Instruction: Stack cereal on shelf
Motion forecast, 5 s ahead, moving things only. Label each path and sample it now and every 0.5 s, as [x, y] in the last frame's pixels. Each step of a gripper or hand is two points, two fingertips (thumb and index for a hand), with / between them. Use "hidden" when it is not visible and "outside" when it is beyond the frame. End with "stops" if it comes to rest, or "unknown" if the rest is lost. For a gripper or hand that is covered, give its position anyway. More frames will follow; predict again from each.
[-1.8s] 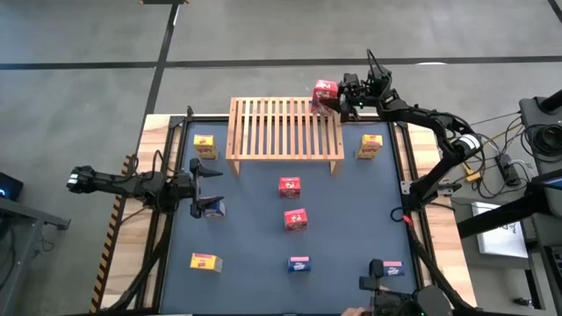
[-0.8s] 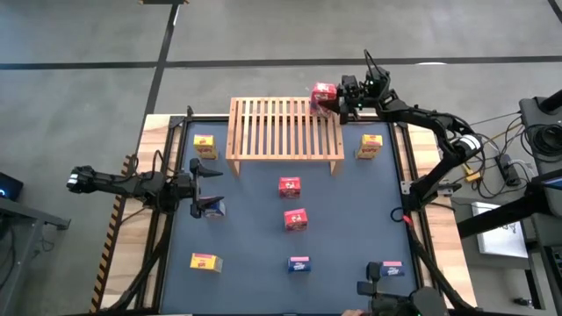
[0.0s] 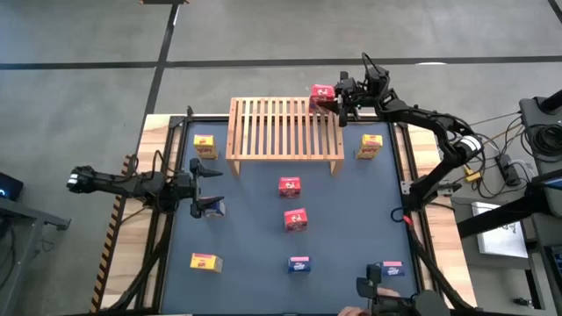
hand on the right: [364, 310]/[377, 289] [364, 310]/[377, 289] [365, 310]/[376, 287] [366, 311]/[376, 285] [366, 311]/[377, 282] [367, 309]/[379, 281] [370, 294]/[384, 282] [393, 299]/[408, 290] [413, 314]/[429, 310] outside outside
robot's right gripper: [317, 102]/[317, 95] [317, 103]/[318, 96] [317, 103]/[318, 96] [317, 103]/[318, 96] [317, 103]/[318, 96] [317, 105]/[318, 95] [318, 105]/[320, 93] [332, 104]/[334, 91] [346, 111]/[349, 99] [354, 137]/[354, 121] [343, 148]/[341, 133]

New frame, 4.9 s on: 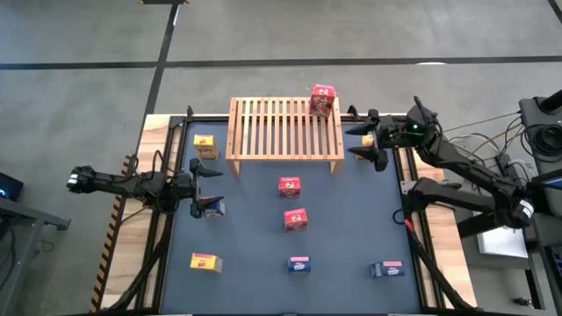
robot's right gripper: [347, 148]/[345, 133] [326, 136]/[326, 123] [310, 159]/[308, 143] [308, 157]/[307, 141] [308, 159]/[307, 142] [307, 163]/[306, 147] [307, 165]/[305, 148] [305, 166]/[305, 149] [305, 170]/[304, 154] stops

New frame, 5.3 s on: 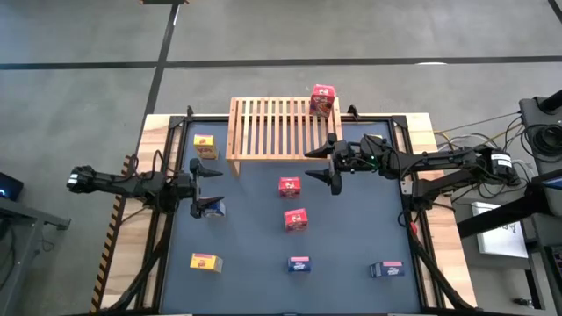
robot's right gripper: [305, 171]/[304, 156] [305, 171]/[304, 156] [305, 172]/[304, 158] [305, 171]/[305, 158] [310, 178]/[309, 163] [329, 196]/[329, 179] [325, 229]/[321, 213] [320, 231]/[315, 214] [321, 230]/[316, 214] [318, 219]/[314, 204] [327, 212]/[324, 197]

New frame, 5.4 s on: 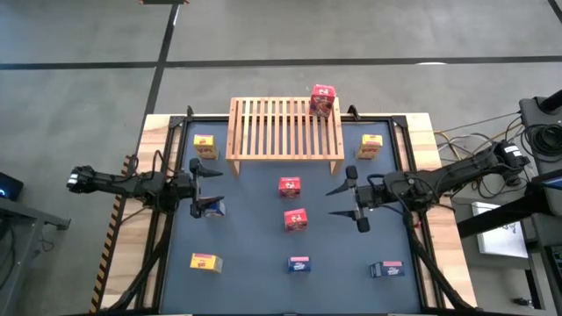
robot's left gripper: [223, 175]/[224, 197] [222, 174]/[222, 195] [209, 160]/[207, 183] [209, 149]/[207, 174] [215, 154]/[217, 177] [223, 164]/[227, 185] [225, 156]/[228, 179] [239, 160]/[243, 182] [258, 157]/[262, 179] [270, 156]/[278, 176] [286, 147]/[295, 168]

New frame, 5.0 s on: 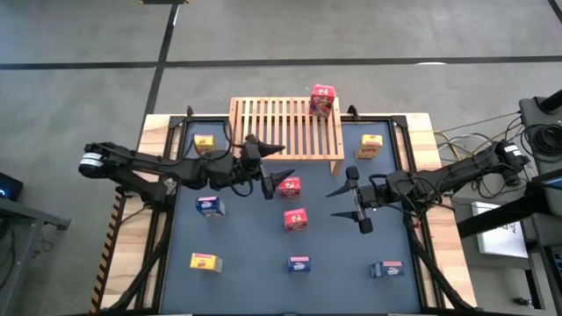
robot's left gripper: [286, 147]/[295, 168] [293, 133]/[305, 149] [278, 130]/[292, 144] [255, 128]/[268, 142] [255, 139]/[265, 157] [234, 132]/[244, 151] [241, 140]/[252, 155] [245, 141]/[256, 158] [234, 152]/[243, 169] [209, 164]/[219, 182] [201, 172]/[209, 191]

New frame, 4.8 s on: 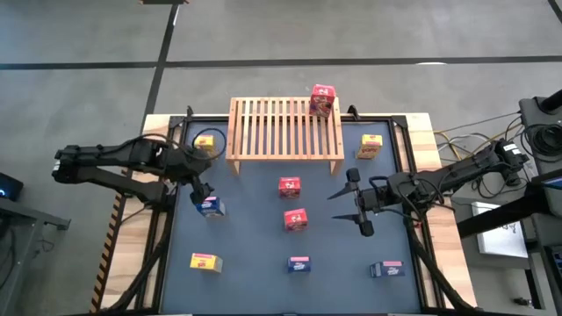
robot's left gripper: [205, 170]/[212, 189] [200, 176]/[207, 195] [192, 168]/[201, 188] [194, 164]/[203, 186] [189, 161]/[198, 182] [191, 162]/[199, 183] [195, 167]/[203, 188] [200, 176]/[207, 197] [203, 186]/[209, 206] [204, 189]/[209, 209] [205, 195]/[209, 213]

